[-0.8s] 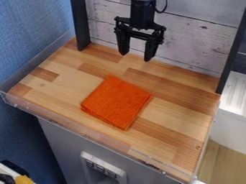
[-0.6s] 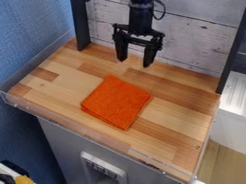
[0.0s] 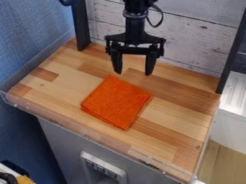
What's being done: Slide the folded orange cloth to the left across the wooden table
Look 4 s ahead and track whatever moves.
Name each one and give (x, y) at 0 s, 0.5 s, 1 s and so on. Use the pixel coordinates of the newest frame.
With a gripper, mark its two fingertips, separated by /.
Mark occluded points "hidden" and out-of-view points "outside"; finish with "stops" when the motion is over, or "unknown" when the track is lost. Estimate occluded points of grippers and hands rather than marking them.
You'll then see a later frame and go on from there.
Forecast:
folded orange cloth: (116, 102) (116, 102) (116, 102) (116, 102) (116, 102) (116, 102) (105, 96) (92, 89) (78, 82)
black robot gripper: (119, 73)/(148, 75) (118, 81)/(143, 80) (123, 86)/(136, 85) (126, 101)/(132, 100) (125, 109)/(129, 108) (123, 113)/(127, 113) (108, 108)/(112, 108) (91, 101)/(95, 101) (74, 94)/(77, 95)

